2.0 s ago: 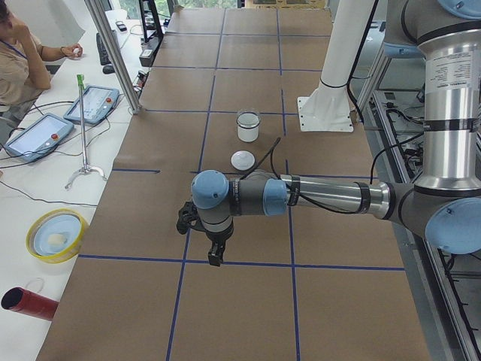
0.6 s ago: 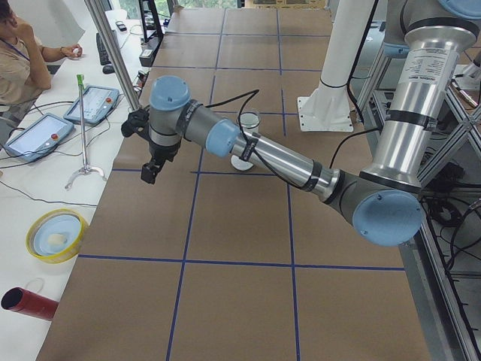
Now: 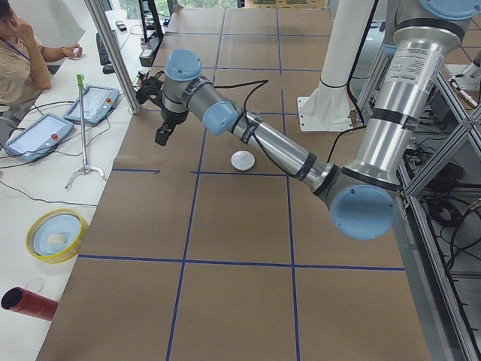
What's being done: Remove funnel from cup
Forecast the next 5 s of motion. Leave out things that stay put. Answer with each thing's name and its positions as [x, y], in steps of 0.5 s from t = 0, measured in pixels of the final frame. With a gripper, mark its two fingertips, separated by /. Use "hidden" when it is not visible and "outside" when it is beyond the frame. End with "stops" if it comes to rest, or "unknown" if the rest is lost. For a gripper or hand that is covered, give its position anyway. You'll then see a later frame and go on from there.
clear glass funnel: [248, 118] [248, 118] [248, 118] [248, 118] [247, 115] [244, 107] [242, 99] [232, 93] [216, 98] [200, 115] [184, 133]
robot's left gripper: [175, 137]/[186, 118] [212, 114]/[215, 96] [240, 107]/[239, 92] [246, 114]/[244, 101] [247, 115]/[246, 107] [247, 111]/[247, 111] [246, 98]/[246, 97] [226, 83]/[225, 82] [195, 94]/[195, 93] [170, 121]/[170, 121] [167, 136]/[166, 135]

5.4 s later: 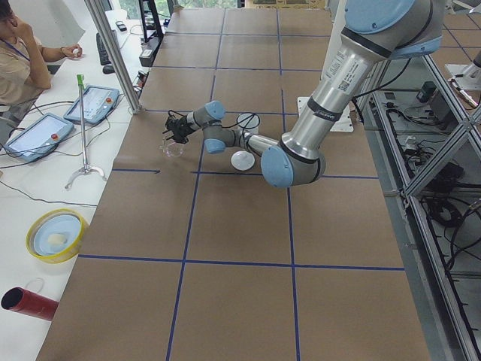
white round lid: [243, 160] [243, 160] [243, 160] [243, 160] [243, 160] [243, 160] [243, 160] [243, 160] [243, 160] [241, 156] [238, 150]
robot's left gripper: [167, 138]/[166, 135] [172, 131]/[165, 113] [190, 124]/[188, 105] [208, 125]/[210, 109] [226, 143]/[230, 127] [230, 161]/[235, 147] [235, 161]/[240, 148] [241, 161]/[245, 148] [241, 161]/[245, 150] [242, 161]/[245, 151] [242, 157]/[244, 152]

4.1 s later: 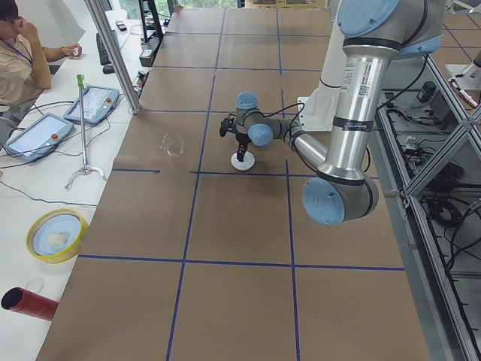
white round lid: [243, 160] [240, 155] [238, 149] [239, 131] [242, 110] [243, 112] [243, 113] [245, 114] [248, 116] stops
robot's left gripper: [241, 162]/[245, 150] [242, 160]/[245, 152] [241, 156]/[243, 150] [238, 132]/[240, 126] [243, 103]/[243, 98] [244, 105]/[244, 100] [244, 112]/[244, 107] [246, 114]/[246, 109] [248, 115]/[248, 110] stops

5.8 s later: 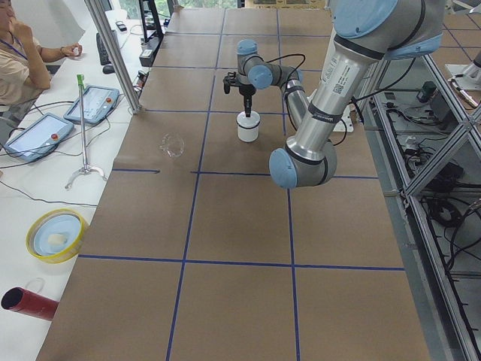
robot's left gripper: [248, 117]/[249, 113] [248, 118]/[249, 113] [248, 118]/[249, 112] [247, 116]/[248, 103] [225, 124]/[232, 110] [205, 184]/[216, 166] [208, 260]/[218, 234] [213, 276]/[217, 247] [209, 272]/[213, 243] [203, 271]/[209, 242] [207, 273]/[213, 244]

